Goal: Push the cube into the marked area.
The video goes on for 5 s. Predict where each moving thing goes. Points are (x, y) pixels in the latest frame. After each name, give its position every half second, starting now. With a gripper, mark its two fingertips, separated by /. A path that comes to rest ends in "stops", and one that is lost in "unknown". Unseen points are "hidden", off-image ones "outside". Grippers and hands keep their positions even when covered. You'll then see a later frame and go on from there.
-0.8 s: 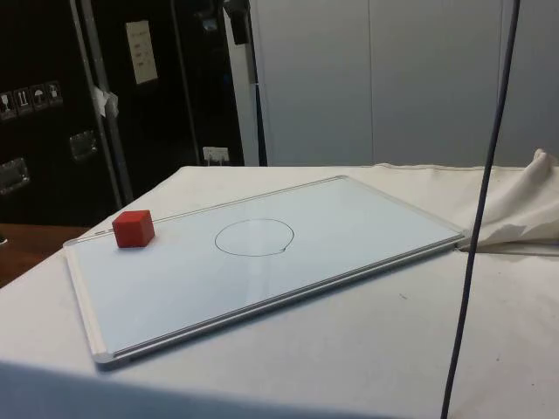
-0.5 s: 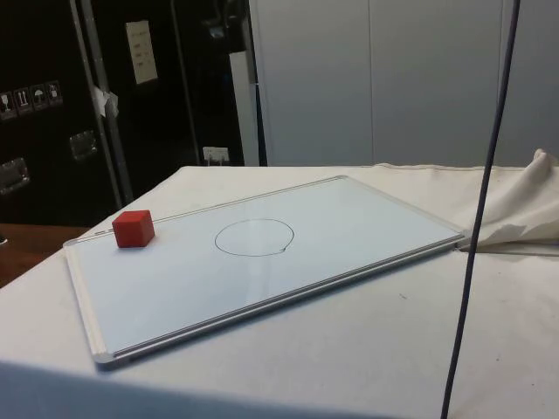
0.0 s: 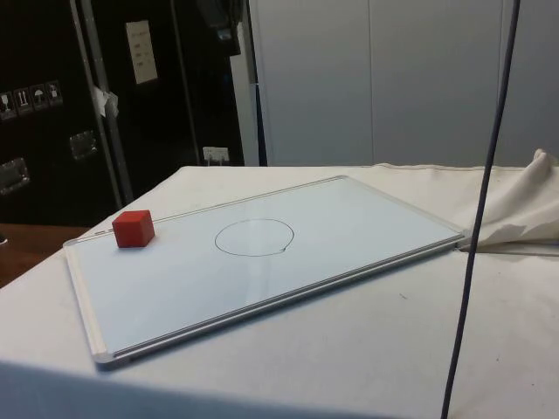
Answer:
red cube: (134, 229) (134, 229) (134, 229) (134, 229) (134, 229) (134, 229) (134, 229) (134, 229) (134, 229) (143, 229) (153, 230)
robot gripper: (231, 55)/(228, 54) (203, 76)/(201, 75) (177, 98)/(174, 96) (151, 118)/(149, 116) (126, 139)/(123, 137) (116, 162)/(113, 160) (107, 187)/(104, 185) (105, 218)/(102, 216) (112, 229)/(109, 227) (121, 230)/(119, 228) (131, 232)/(128, 230)

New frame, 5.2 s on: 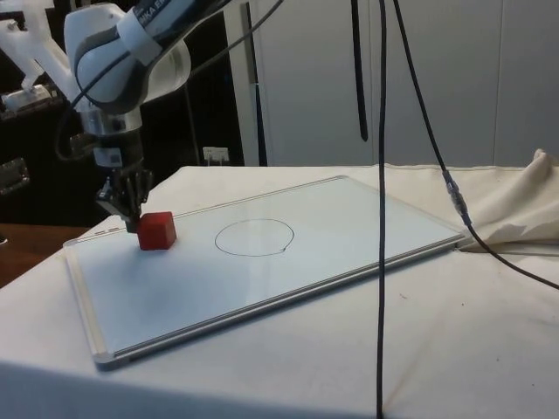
red cube: (156, 230) (174, 230) (182, 228) (191, 228) (203, 230) (210, 232) (220, 232) (238, 231) (245, 231) stops
robot gripper: (134, 232)/(132, 230) (152, 234)/(149, 232) (162, 232)/(159, 230) (175, 229)/(172, 228) (189, 230)/(186, 228) (193, 236)/(191, 234) (201, 239)/(198, 237) (218, 236)/(216, 234) (223, 231)/(220, 229) (200, 215)/(198, 213) (192, 199)/(190, 197)

